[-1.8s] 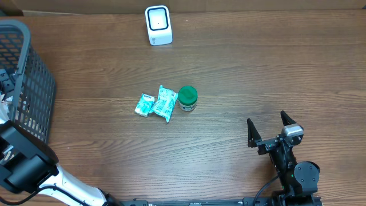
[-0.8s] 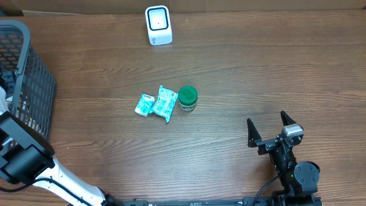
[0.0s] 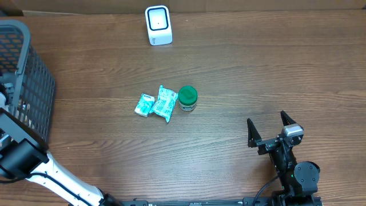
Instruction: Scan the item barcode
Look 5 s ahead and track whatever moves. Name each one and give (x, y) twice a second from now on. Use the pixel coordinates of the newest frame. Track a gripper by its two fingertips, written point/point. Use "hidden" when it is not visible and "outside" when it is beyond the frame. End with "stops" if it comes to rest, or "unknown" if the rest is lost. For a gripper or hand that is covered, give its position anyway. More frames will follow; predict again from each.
small orange packet: hidden hidden hidden (61, 46) (102, 83) (125, 103) (130, 105) stops
robot's left gripper: outside/(7, 98) (2, 99)/(2, 99) outside (46, 56)/(46, 56) (121, 86)/(121, 86) (131, 104)/(131, 104) (127, 103)/(142, 100) (108, 57)/(129, 53) outside/(17, 47) outside outside/(15, 107)

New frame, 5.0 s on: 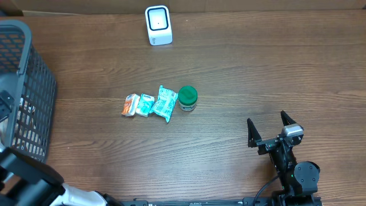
beige and brown snack pouch: (5, 117) (5, 117) (5, 117) (5, 117) (6, 104) (8, 92) (35, 84) (63, 77) (92, 74) (121, 85) (121, 85)
robot's left gripper: outside/(15, 107) (4, 129)/(29, 116) (12, 131)/(33, 120) (19, 127)/(28, 122) (9, 122)/(17, 115) outside outside (38, 46)/(40, 46) (91, 73)/(92, 73) (103, 82)/(104, 82) (125, 73)/(136, 72)

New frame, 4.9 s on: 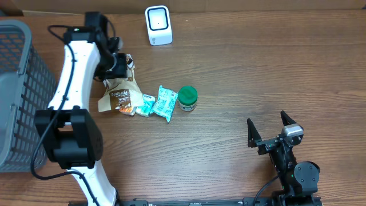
small orange packet: (129, 105) (129, 105) (129, 105) (126, 108) (121, 112) (120, 113) (120, 113) (120, 114) (122, 113) (130, 111) (141, 109)
beige and brown snack pouch: (121, 85) (121, 84) (114, 86) (109, 88) (106, 91) (105, 92) (105, 91) (105, 91) (105, 90) (106, 88) (108, 87)
small teal tissue packet: (145, 105) (145, 105) (145, 105) (145, 105) (145, 105) (145, 105) (145, 105) (145, 105) (145, 105) (148, 105) (156, 104)
larger teal wipes packet: (164, 104) (164, 104) (164, 104) (164, 104) (164, 104) (164, 104) (164, 104) (164, 104) (164, 104) (166, 103) (173, 102)
robot's left gripper: (119, 76)/(130, 75) (137, 72)/(137, 72) (135, 84)/(135, 84) (118, 90)/(118, 90) (115, 95)/(115, 95) (120, 81)/(121, 80) (126, 94)/(126, 94) (123, 106)/(123, 106) (122, 111)/(122, 111) (138, 106)/(138, 106) (150, 105)/(150, 105)

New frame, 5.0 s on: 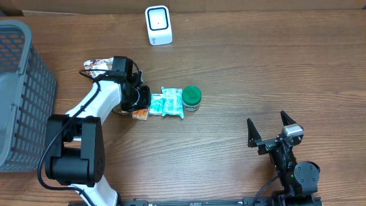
small orange packet: (141, 109) (143, 111) (143, 112) (143, 112) (143, 113) (145, 118) stops
beige and brown snack pouch: (108, 87) (109, 87) (109, 87) (110, 87) (113, 89) (118, 102) stops
robot's left gripper: (150, 105)/(150, 105) (146, 100)/(147, 100) (119, 78)/(126, 76) (101, 78)/(111, 76) (114, 91)/(121, 91) (118, 104)/(129, 103) (97, 67)/(127, 65) (89, 59)/(123, 59) (80, 62)/(116, 60) stops
robot's right gripper: (250, 119)/(280, 112) (251, 119)/(280, 112) (250, 119)/(280, 112) (251, 119)/(280, 112) (251, 119)/(280, 112) (250, 119)/(280, 112) (250, 119)/(280, 112) (251, 119)/(281, 111) (249, 117)/(278, 107) (243, 84)/(271, 80) (221, 63)/(245, 58)

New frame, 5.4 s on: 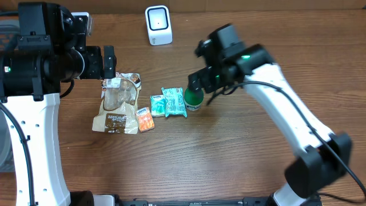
jar with green lid: (194, 98) (194, 98) (194, 98) (194, 98) (194, 97) (192, 89) (195, 76) (205, 68) (199, 65) (188, 39) (180, 20)
robot's right gripper: (191, 90)/(215, 77) (184, 95)/(207, 81) (183, 97)/(203, 88) (188, 99)/(203, 93) (188, 99)/(202, 93) (193, 85)/(203, 81) (203, 72)/(205, 69) (214, 68)/(215, 62) (204, 71)/(212, 65) (184, 43)/(198, 32) (174, 14)/(186, 1)

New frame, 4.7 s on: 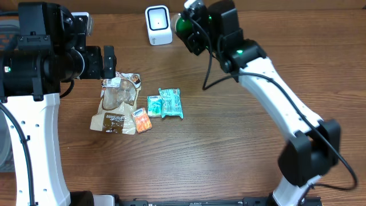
jar with green lid: (183, 25) (179, 17) (175, 10) (162, 16) (160, 12) (163, 12) (174, 16) (219, 36) (242, 83) (243, 89) (241, 93)
robot's right gripper: (180, 30)/(193, 18) (172, 14)/(183, 2) (172, 22)/(178, 8) (163, 29)/(164, 15) (162, 22)/(163, 9) (164, 20)/(166, 7) (169, 27)/(177, 13) (219, 48)/(236, 39) (238, 79)/(254, 77) (238, 90)/(252, 90) (231, 93)/(256, 92)

